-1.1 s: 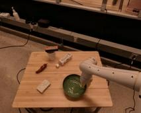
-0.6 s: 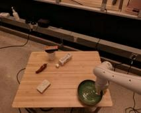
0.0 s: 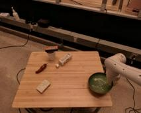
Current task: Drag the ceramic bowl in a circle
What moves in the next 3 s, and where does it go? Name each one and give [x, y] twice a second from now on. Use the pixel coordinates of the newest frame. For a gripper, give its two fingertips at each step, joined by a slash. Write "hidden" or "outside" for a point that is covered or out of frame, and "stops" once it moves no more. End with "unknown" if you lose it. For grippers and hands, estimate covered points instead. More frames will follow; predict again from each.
green ceramic bowl: [100, 83] [95, 75] [82, 76] [80, 86] [92, 90] [99, 85] [98, 75]
robot's right gripper: [113, 86]/[112, 85] [106, 79]/[105, 79] [92, 79]/[91, 79] [91, 89]/[90, 89] [104, 94]/[103, 94] [116, 90]/[115, 90] [111, 80]/[110, 80]

